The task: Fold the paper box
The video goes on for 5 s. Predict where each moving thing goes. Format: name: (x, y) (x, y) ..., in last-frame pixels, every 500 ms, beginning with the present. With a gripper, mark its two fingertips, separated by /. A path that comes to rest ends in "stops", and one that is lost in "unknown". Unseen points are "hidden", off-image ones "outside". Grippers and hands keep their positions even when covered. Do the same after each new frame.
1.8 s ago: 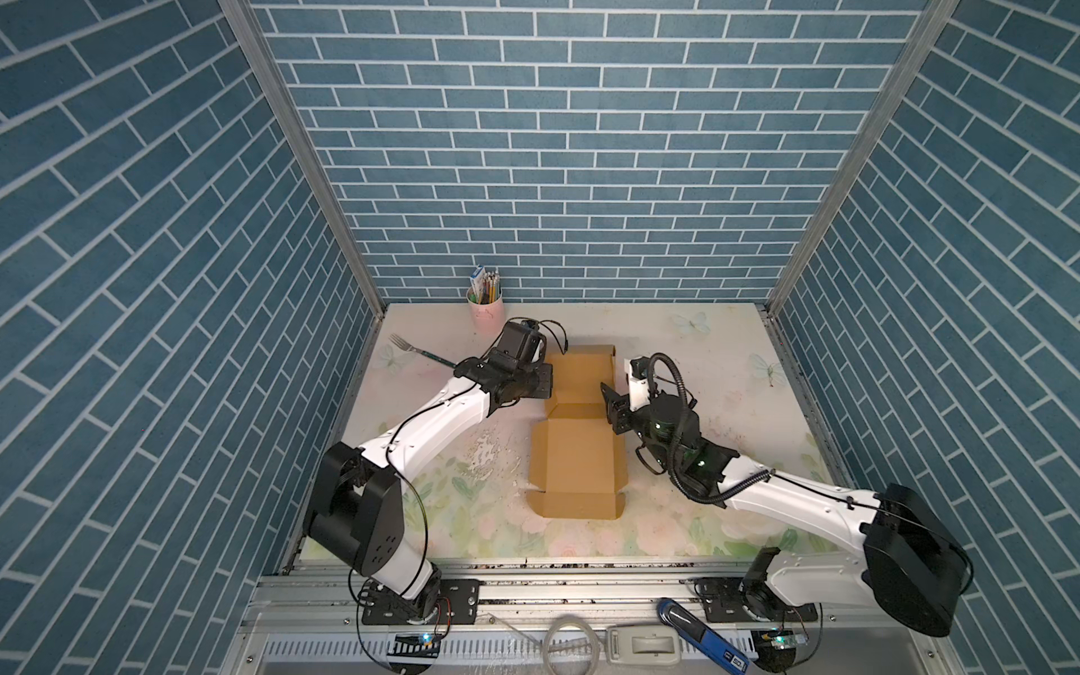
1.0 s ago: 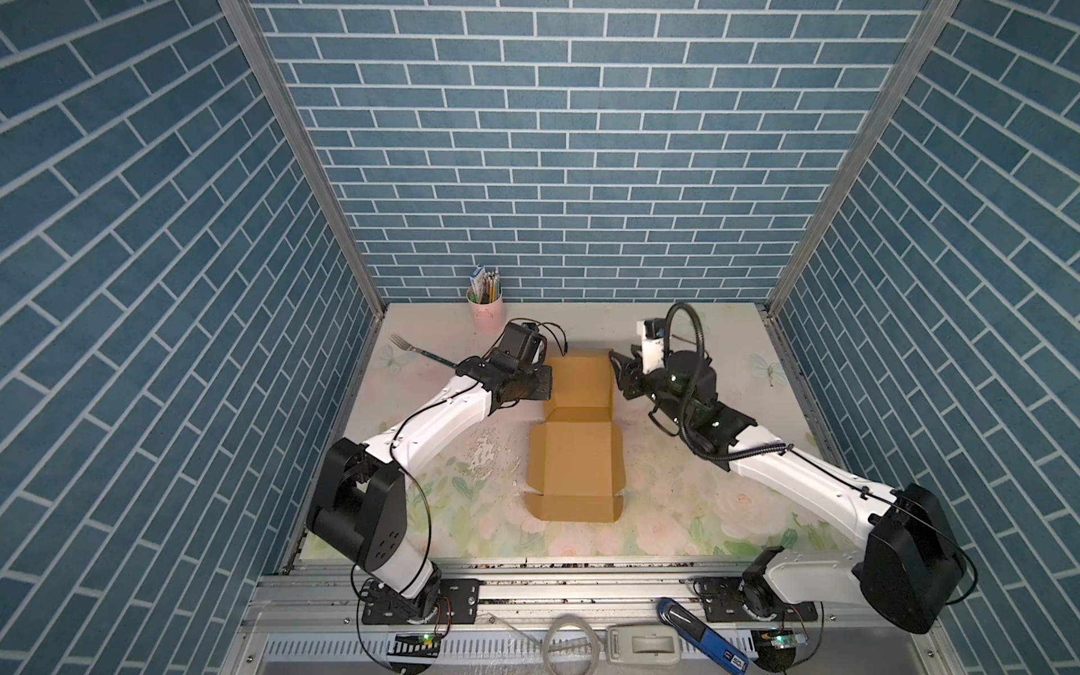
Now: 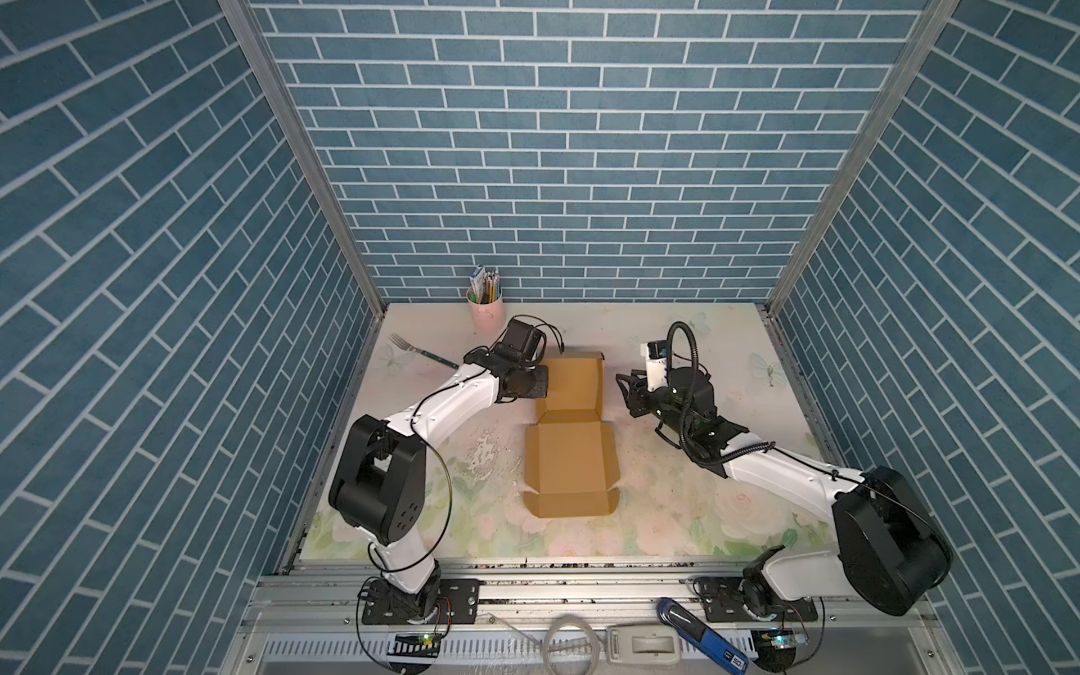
robot's left gripper: (535, 385)/(537, 385) (532, 386)/(535, 386) (533, 386)/(536, 386) (534, 386)/(536, 386) (529, 384)/(537, 384) (525, 384)/(538, 384) (531, 377)/(540, 378) (533, 369)/(536, 370) (535, 374)/(554, 375) (532, 399)/(555, 399) (535, 398)/(559, 398)
robot's right gripper: (618, 375)/(632, 372) (600, 388)/(611, 384) (596, 389)/(605, 386) (597, 387)/(600, 386) (599, 386)/(599, 386) (595, 386)/(595, 385) (600, 380)/(601, 380) stops

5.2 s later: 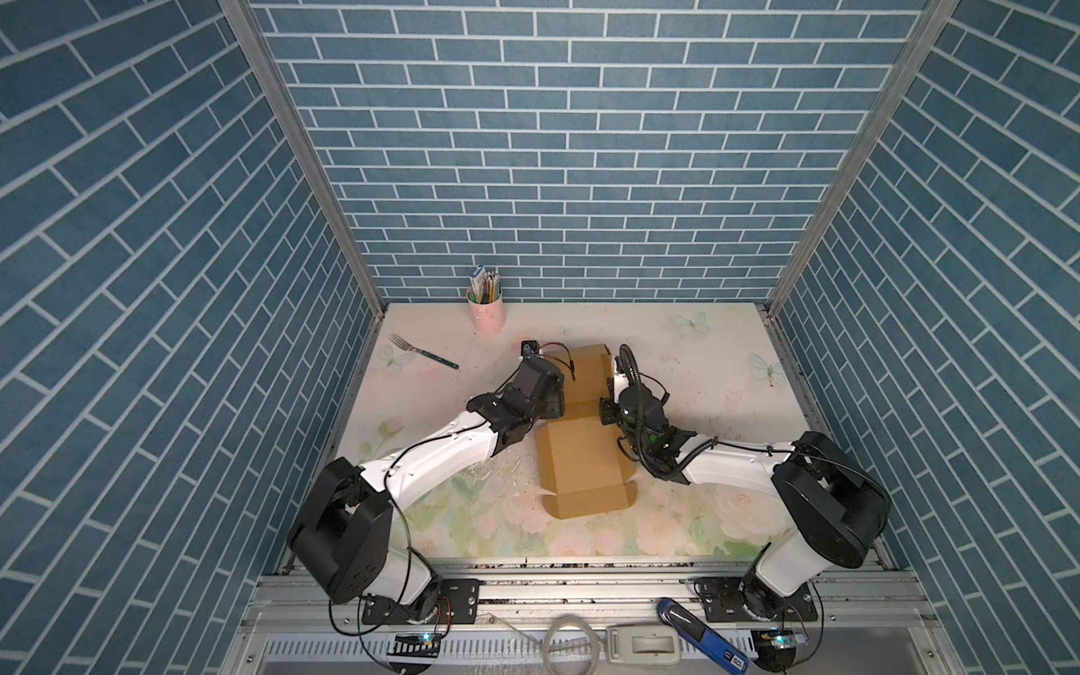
brown cardboard box: (584, 432) (585, 434) (587, 434) (587, 434) (587, 434) (589, 433) (593, 438) (597, 450) (596, 454) (593, 458) (587, 460)
robot's left gripper: (531, 391)/(559, 391) (521, 398)/(549, 398) (533, 403)/(555, 404) (547, 393)/(556, 393) (546, 387)/(549, 387) (551, 385)/(552, 385) (556, 394)/(560, 394) (550, 401)/(578, 403) (543, 414)/(570, 415) (551, 411)/(568, 412) (552, 412)/(553, 412)
robot's right gripper: (609, 380)/(609, 380) (613, 384)/(613, 384) (615, 385)/(616, 385) (616, 386)/(616, 386) (616, 385)/(617, 385) (619, 386)/(620, 386) (624, 389)/(624, 389) (624, 404)/(624, 404) (625, 409)/(625, 409) stops

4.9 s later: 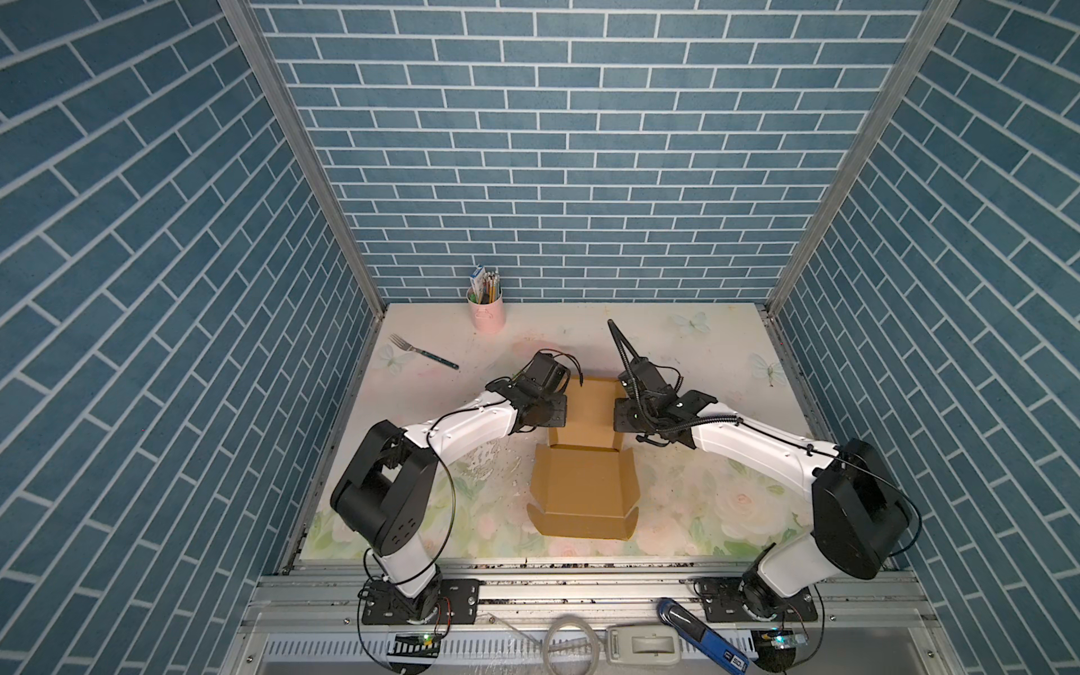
brown cardboard box: (587, 459) (583, 462) (578, 461) (576, 454) (575, 448) (578, 448) (580, 448) (583, 449) (581, 444) stops
robot's left gripper: (552, 411)/(554, 411) (557, 412)/(558, 412) (556, 415)/(557, 416) (554, 412)/(556, 413) (554, 411)/(557, 412) (544, 416)/(565, 424) (535, 421)/(563, 425) (532, 419)/(561, 418) (503, 417)/(536, 409) (497, 426)/(531, 417) (494, 429)/(528, 420)
robot's right gripper: (624, 413)/(624, 413) (626, 418)/(626, 418) (622, 425)/(623, 425) (620, 424)/(620, 424) (620, 423)/(620, 423) (620, 425)/(620, 425) (623, 428)/(623, 429) (625, 431)/(626, 431) (619, 430)/(629, 435) (617, 407)/(632, 414) (617, 396)/(633, 391)

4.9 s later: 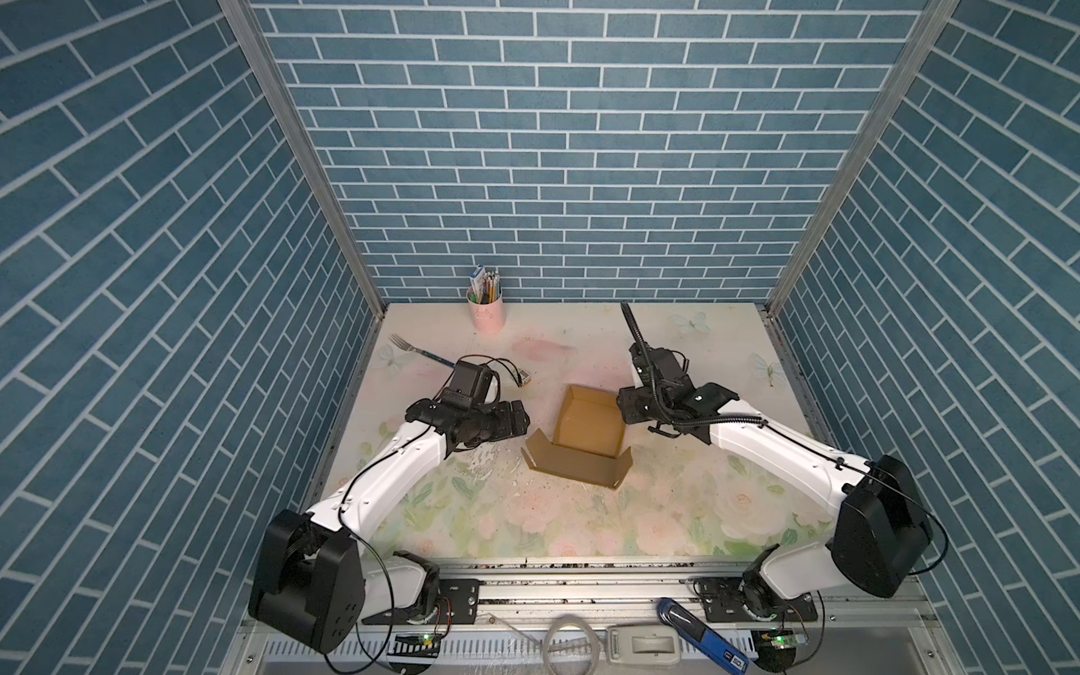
brown cardboard box: (584, 437) (584, 437) (584, 437) (584, 437) (584, 437) (584, 432) (584, 425) (587, 412) (598, 380) (595, 364) (587, 360)
robot's left gripper: (494, 429)/(528, 421) (489, 428)/(524, 421) (488, 419)/(524, 415) (489, 413)/(525, 410) (487, 412)/(523, 409) (483, 410)/(520, 407) (478, 411)/(516, 407) (463, 386)/(502, 380) (467, 385)/(505, 378) (473, 383)/(510, 375) (477, 384)/(513, 376)
robot's right gripper: (619, 400)/(636, 397) (609, 405)/(622, 394) (605, 400)/(615, 387) (603, 395)/(612, 382) (604, 397)/(611, 387) (612, 399)/(614, 396) (628, 410)/(629, 409) (652, 421)/(654, 420) (660, 419)/(663, 420) (645, 411)/(647, 413) (618, 392)/(628, 404)

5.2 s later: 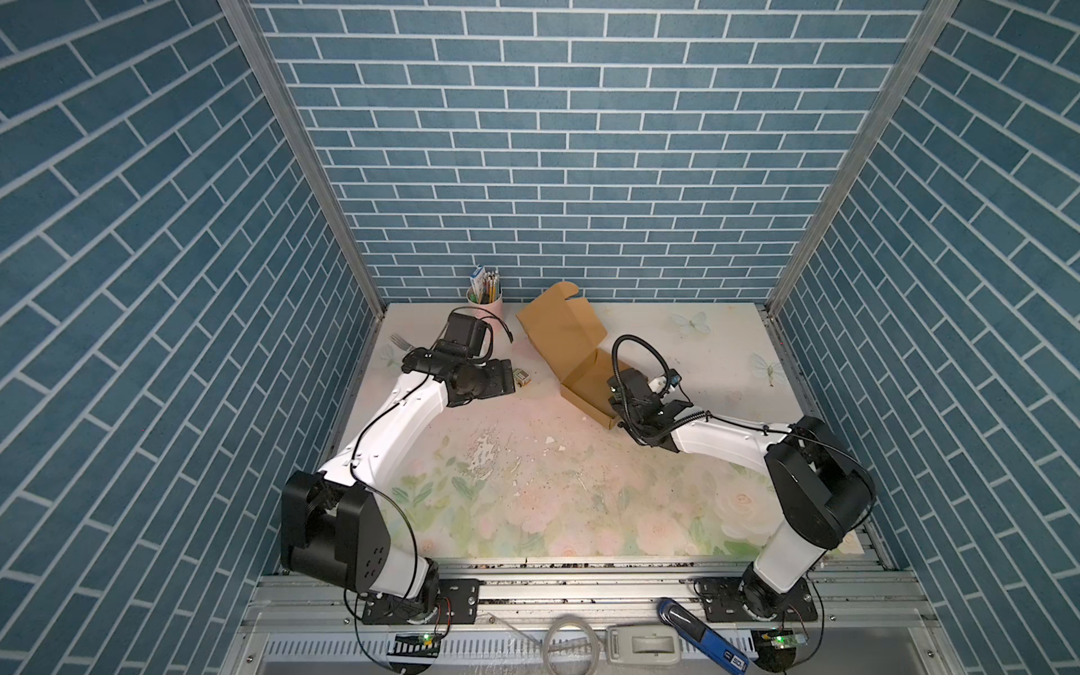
robot's left gripper: (476, 390)/(512, 382) (485, 405)/(517, 391) (496, 396)/(522, 376) (504, 384)/(525, 364) (505, 384)/(524, 366) (511, 386)/(526, 373) (515, 383)/(524, 375) (513, 383)/(521, 376) (498, 399)/(507, 393) (498, 379)/(509, 375) (572, 359)/(585, 361)
robot's right gripper: (621, 391)/(634, 406) (632, 384)/(648, 394) (643, 396)/(662, 399) (654, 401)/(672, 403) (666, 405)/(683, 408) (668, 408)/(684, 410) (669, 408)/(684, 410) (668, 408)/(683, 411) (657, 411)/(672, 413) stops

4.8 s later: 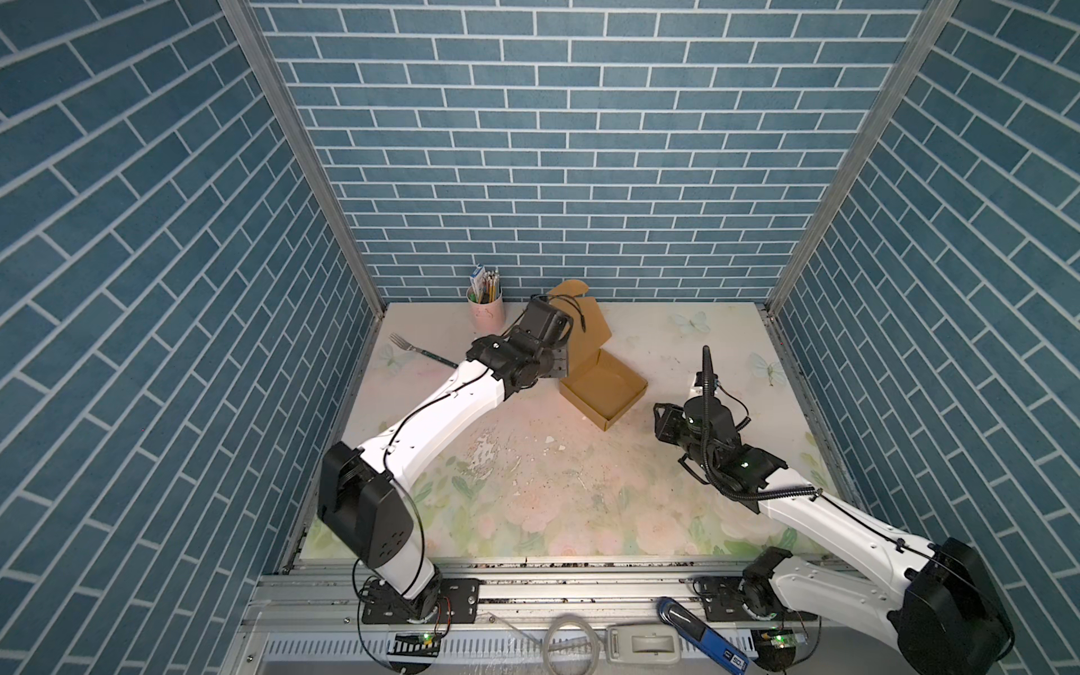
small green and white item: hidden hidden hidden (596, 400) (596, 400) (596, 400) (596, 400) (588, 400) (582, 399) (576, 396) (572, 393)
robot's left gripper: (544, 357)/(557, 357) (587, 372)/(598, 376) (595, 386)/(606, 390) (593, 388)/(610, 395) (584, 360)/(614, 370) (510, 370)/(553, 377) (454, 398)/(498, 395) (450, 401)/(494, 397) (449, 403)/(492, 399) (451, 401)/(494, 397) (464, 399)/(504, 397)
robot's right gripper: (656, 407)/(669, 411) (661, 407)/(674, 412) (662, 411)/(675, 416) (663, 411)/(677, 416) (663, 391)/(680, 395) (636, 366)/(656, 365) (627, 371)/(644, 368) (625, 389)/(640, 388) (603, 407)/(620, 405) (619, 413)/(638, 412) (655, 390)/(674, 393)

